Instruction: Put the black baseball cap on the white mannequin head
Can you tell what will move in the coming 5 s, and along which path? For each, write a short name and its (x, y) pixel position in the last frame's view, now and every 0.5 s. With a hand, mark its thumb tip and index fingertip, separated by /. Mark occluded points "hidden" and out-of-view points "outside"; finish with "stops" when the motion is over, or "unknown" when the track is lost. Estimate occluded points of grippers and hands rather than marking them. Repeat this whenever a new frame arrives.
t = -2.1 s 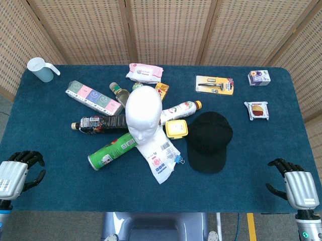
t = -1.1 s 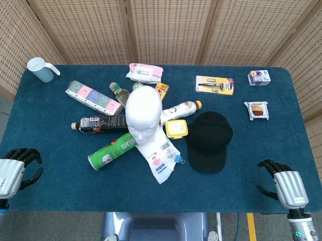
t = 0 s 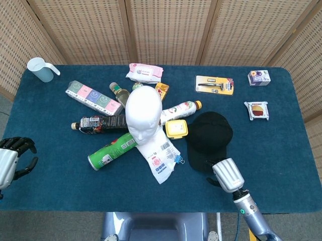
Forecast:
black baseball cap: (209, 141) (209, 141) (209, 139) (210, 131) (207, 121) (205, 115) (205, 113) (205, 108) (205, 95) (193, 85) (164, 78)
left robot hand: (37, 158)/(35, 152) (35, 159)/(34, 153) (34, 159)/(32, 154) (32, 160)/(31, 154) (29, 160)/(28, 154) (27, 161)/(26, 155) (27, 160)/(26, 155) (27, 160)/(25, 155) (30, 159)/(28, 154) (32, 161)/(30, 156) (26, 164)/(25, 159)
right robot hand: (207, 179)/(205, 162) (206, 172)/(204, 158) (208, 169)/(206, 155) (211, 158)/(210, 145) (210, 141)/(209, 128) (207, 133)/(207, 121) (208, 132)/(208, 119) (211, 128)/(212, 114) (215, 118)/(216, 106) (206, 108)/(207, 98) (179, 104)/(178, 91)

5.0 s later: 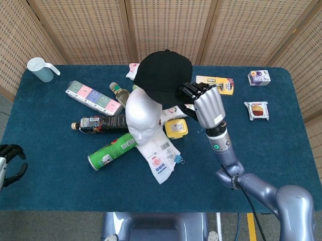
black baseball cap: (164, 78) (152, 77) (149, 89) (148, 97) (146, 103) (145, 109) (144, 112) stops
left robot hand: (26, 164)/(25, 159) (22, 166)/(20, 161) (24, 165)/(23, 160) (27, 165)/(25, 160) (29, 166)/(27, 161) (29, 166)/(28, 161) (28, 166)/(26, 161) (28, 167)/(26, 161) (26, 166)/(25, 161) (23, 164)/(22, 159) (14, 170)/(12, 165)
right robot hand: (179, 104)/(178, 91) (166, 101)/(163, 87) (160, 113)/(155, 100) (156, 123)/(150, 111) (152, 128)/(146, 116) (150, 132)/(144, 121) (151, 135)/(142, 123) (153, 137)/(141, 123) (163, 140)/(153, 127) (193, 139)/(181, 118) (240, 148)/(237, 129)

